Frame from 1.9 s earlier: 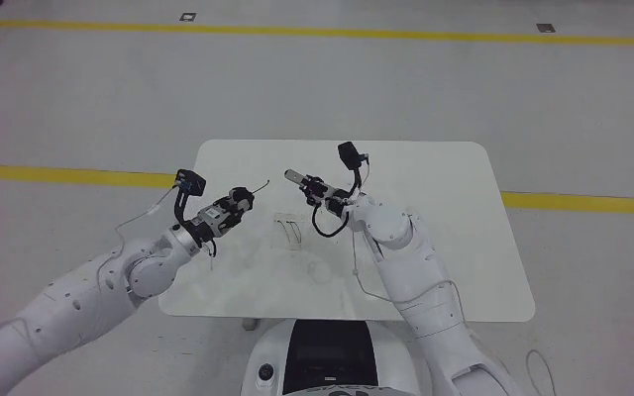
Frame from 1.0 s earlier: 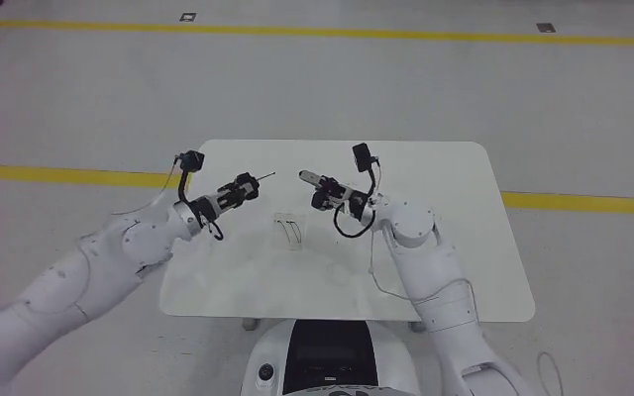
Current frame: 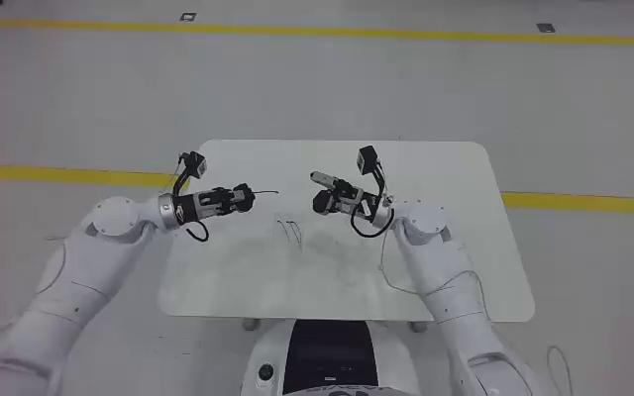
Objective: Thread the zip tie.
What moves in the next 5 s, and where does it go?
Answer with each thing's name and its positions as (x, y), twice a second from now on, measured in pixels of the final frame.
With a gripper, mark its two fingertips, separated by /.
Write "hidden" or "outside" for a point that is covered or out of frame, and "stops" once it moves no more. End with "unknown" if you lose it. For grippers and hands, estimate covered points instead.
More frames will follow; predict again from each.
black zip tie: (257, 192) (260, 198) (264, 204) (267, 208) (267, 207) (268, 207) (269, 208) (274, 208) (278, 206) (276, 207) (274, 209)
robot's left gripper: (253, 194)/(253, 194) (252, 210)/(252, 209) (259, 211)/(259, 211) (260, 208)/(260, 208) (259, 208)/(259, 208) (260, 209)/(260, 209) (261, 211)/(261, 211) (263, 216)/(259, 207) (261, 226)/(245, 197) (270, 231)/(253, 202) (278, 232)/(263, 205)
robot's right gripper: (313, 173)/(315, 201) (308, 184)/(305, 214) (301, 188)/(297, 221) (294, 191)/(288, 222) (290, 197)/(285, 214) (287, 202)/(285, 209) (286, 205)/(286, 206) (288, 204)/(288, 204) (295, 200)/(295, 200) (289, 204)/(289, 205) (282, 207)/(282, 207)

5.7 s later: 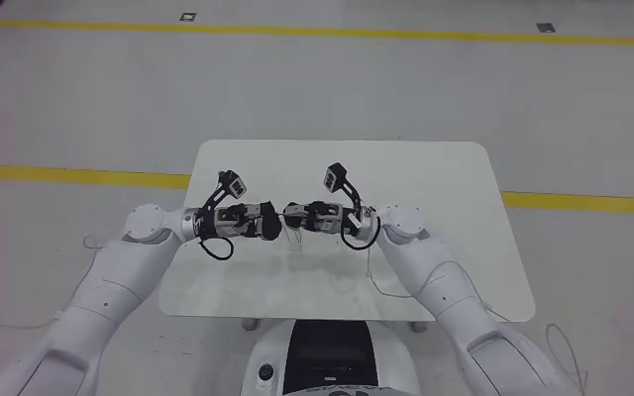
robot's left gripper: (279, 228)/(269, 206) (279, 217)/(279, 217) stops

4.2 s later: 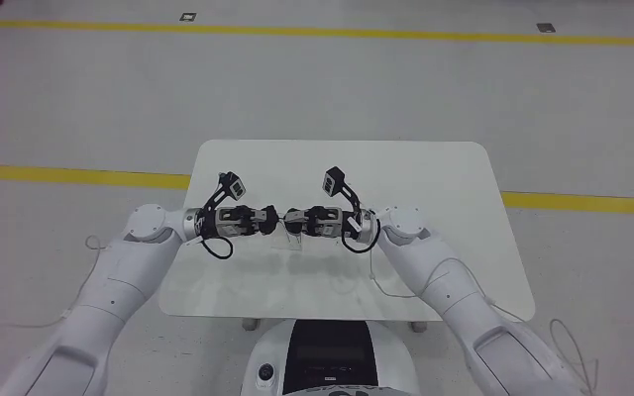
black zip tie: (265, 218) (264, 218) (264, 219) (263, 219) (262, 219) (257, 217) (250, 210) (247, 203) stops
robot's left gripper: (278, 217)/(278, 217) (279, 218)/(278, 216) (279, 218)/(279, 217) (279, 218)/(279, 217) (277, 217)/(277, 217) (276, 217)/(276, 217) (267, 206)/(267, 205) (262, 196)/(262, 196) stops
robot's right gripper: (283, 218)/(283, 218) (282, 218)/(282, 219) (280, 220)/(280, 220) (280, 220)/(280, 220) (286, 210)/(286, 214) (310, 187)/(300, 222) (311, 187)/(300, 222) (311, 187)/(300, 222) (289, 195)/(306, 222) (282, 206)/(315, 224) (270, 221)/(315, 223)

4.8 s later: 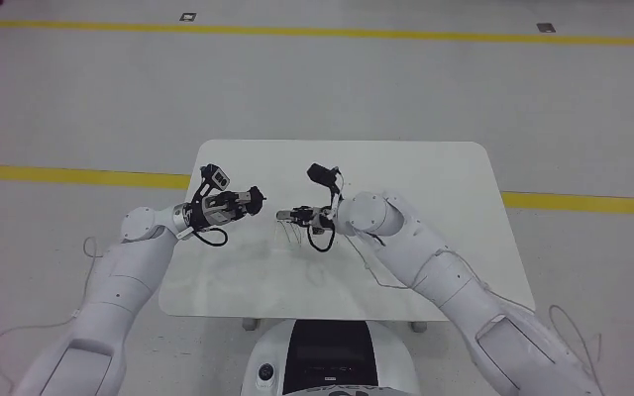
black zip tie: (247, 202) (247, 202) (245, 202) (233, 204) (220, 207) stops
robot's left gripper: (262, 196)/(262, 195) (262, 196)/(262, 195) (262, 196)/(262, 195) (241, 197)/(241, 197) (235, 199)/(234, 199) stops
robot's right gripper: (275, 213)/(315, 224) (263, 222)/(309, 222) (263, 222)/(309, 222) (263, 222)/(309, 222) (263, 222)/(309, 222) (262, 230)/(309, 215) (258, 233)/(305, 216) (257, 238)/(303, 220) (258, 241)/(303, 222) (270, 238)/(291, 229) (283, 236)/(283, 236)

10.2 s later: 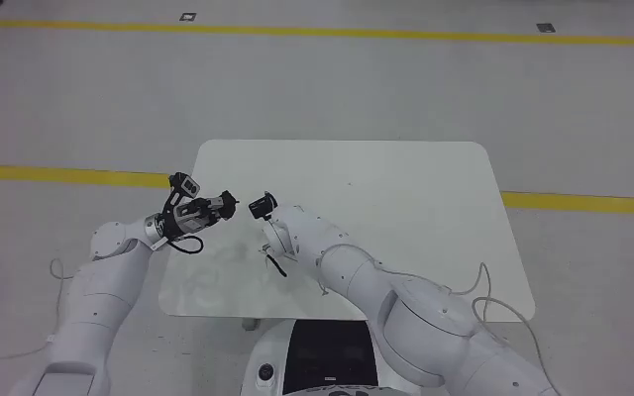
black zip tie: hidden hidden hidden hidden (272, 200) (277, 199) (271, 201) (269, 197) (257, 193) (251, 191) (244, 188)
robot's right gripper: (285, 241)/(286, 241) (280, 236)/(280, 236) (277, 231)/(277, 230) (274, 222)/(275, 222) (273, 209)/(274, 209) (277, 204)/(277, 204) (270, 205)/(271, 205) (267, 199)/(268, 199) (253, 194)/(254, 194) (251, 193)/(252, 193) (244, 187)/(244, 187)

